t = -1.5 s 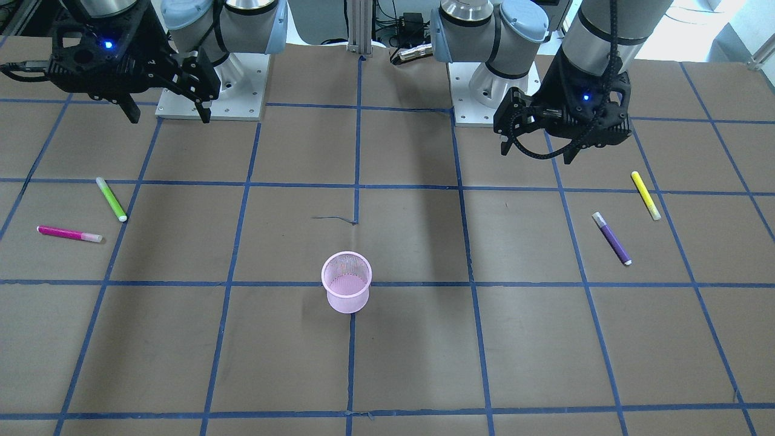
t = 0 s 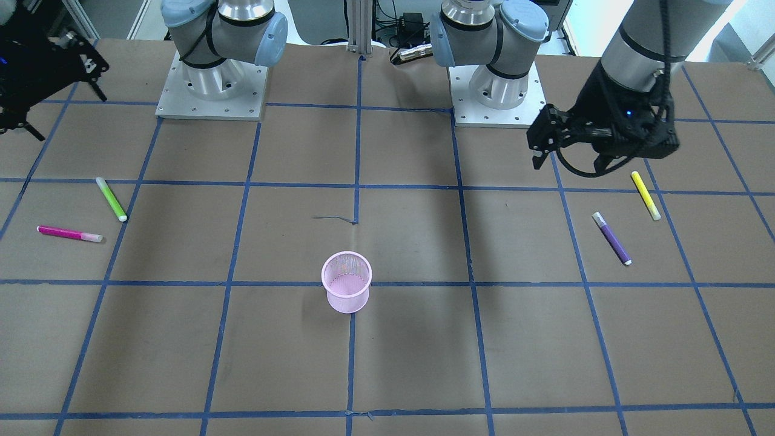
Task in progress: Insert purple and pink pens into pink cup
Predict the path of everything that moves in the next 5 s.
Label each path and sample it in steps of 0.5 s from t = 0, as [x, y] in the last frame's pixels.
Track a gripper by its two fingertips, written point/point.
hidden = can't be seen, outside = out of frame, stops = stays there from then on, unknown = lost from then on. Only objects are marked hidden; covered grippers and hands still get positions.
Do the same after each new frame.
pink pen: [70, 234] [70, 234] [70, 234] [70, 234] [70, 234] [70, 234] [70, 235] [71, 232] [73, 225] [75, 218] [156, 229]
purple pen: [612, 239] [612, 239] [612, 239] [612, 239] [612, 239] [612, 239] [612, 239] [614, 240] [622, 243] [629, 247] [630, 247]
robot's left gripper: [592, 171]/[537, 167] [665, 188]/[620, 196] [675, 219]/[634, 226] [665, 239]/[630, 248] [649, 247]/[620, 261] [642, 251]/[614, 265] [635, 252]/[613, 263] [629, 254]/[615, 262] [625, 258]/[621, 261] [654, 268]/[648, 272] [667, 269]/[659, 272]
robot's right gripper: [109, 99]/[50, 133] [37, 137]/outside [52, 185]/[25, 221] [55, 211]/[35, 244] [54, 224]/[42, 249] [55, 228]/[45, 248] [53, 235]/[50, 242] [48, 235]/[45, 241] [23, 229]/[18, 236] [54, 214]/[48, 220] [144, 221]/[140, 228]

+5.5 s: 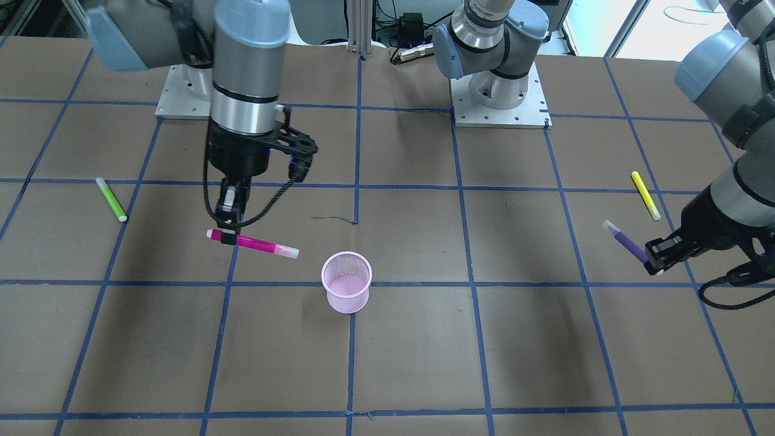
pink pen: [253, 243] [305, 260] [320, 262] [331, 263] [337, 269] [341, 278] stops
purple pen: [631, 246] [629, 248] [628, 248] [627, 247] [627, 247] [626, 246] [627, 244] [614, 246] [566, 254] [491, 256] [443, 262]
robot's left gripper: [655, 268]/[647, 270] [652, 269]/[644, 271] [652, 269]/[644, 271] [651, 269]/[643, 271] [650, 269]/[641, 271] [649, 267]/[641, 269] [651, 264]/[643, 266] [643, 262]/[634, 264] [588, 277]/[578, 278] [514, 274]/[504, 276] [452, 273]/[443, 276]
robot's right gripper: [232, 236]/[229, 243] [280, 252]/[280, 258] [301, 259]/[302, 265] [314, 256]/[316, 262] [318, 259]/[321, 266] [315, 248]/[326, 273] [290, 250]/[295, 275] [227, 240]/[211, 265] [195, 173]/[157, 191] [222, 154]/[158, 166] [229, 152]/[164, 158]

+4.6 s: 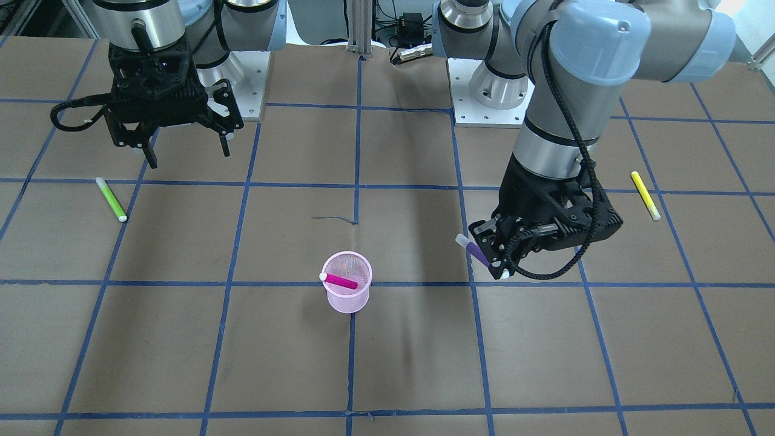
purple pen: [482, 257] [438, 263] [393, 269] [369, 273] [363, 273] [357, 274] [356, 276] [354, 280] [352, 283] stops
robot's left gripper: [506, 273]/[497, 275] [443, 273]/[435, 276] [400, 284]/[392, 287] [385, 286]/[376, 288] [379, 288]/[370, 291] [375, 288]/[366, 290] [373, 290]/[364, 292] [370, 289]/[361, 292] [382, 282]/[345, 292] [396, 278]/[345, 291] [450, 266]/[398, 275]
robot's right gripper: [223, 154]/[158, 165] [229, 150]/[164, 156] [230, 143]/[164, 148] stops

